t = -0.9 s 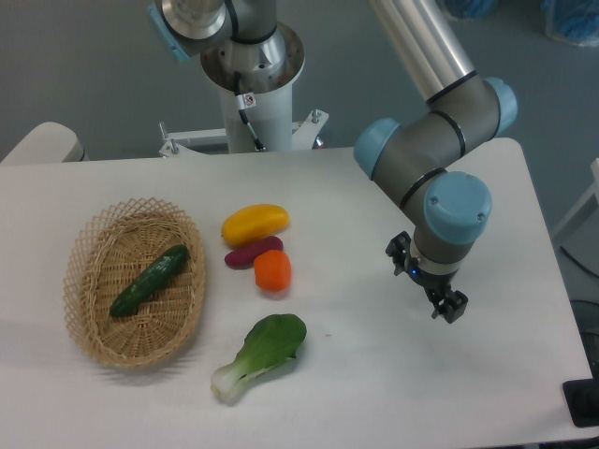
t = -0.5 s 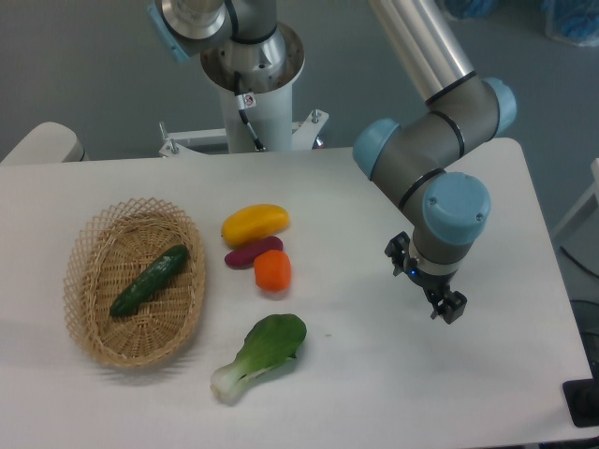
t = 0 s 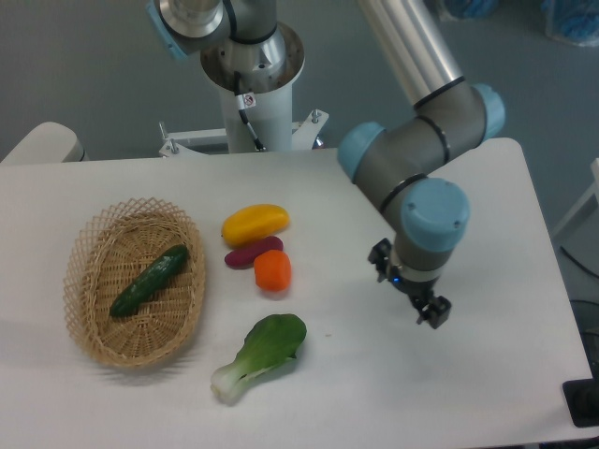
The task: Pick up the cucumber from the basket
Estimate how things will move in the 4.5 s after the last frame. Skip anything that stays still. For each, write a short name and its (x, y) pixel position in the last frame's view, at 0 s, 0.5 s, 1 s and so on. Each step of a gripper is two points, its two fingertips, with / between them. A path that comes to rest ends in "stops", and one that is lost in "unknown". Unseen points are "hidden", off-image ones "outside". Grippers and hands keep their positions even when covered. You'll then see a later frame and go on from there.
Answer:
dark green cucumber: (149, 281) (149, 281) (149, 281) (149, 281) (149, 281) (149, 281) (154, 288) (188, 304) (260, 315) (347, 321)
gripper: (428, 318)/(390, 280) (365, 314)/(325, 280) (286, 299)/(249, 266) (206, 281)/(169, 250) (177, 275)/(141, 249) (174, 281)/(146, 262) (165, 280)/(154, 273) (199, 298)/(186, 291) (274, 309)/(261, 302) (371, 312)/(358, 302)

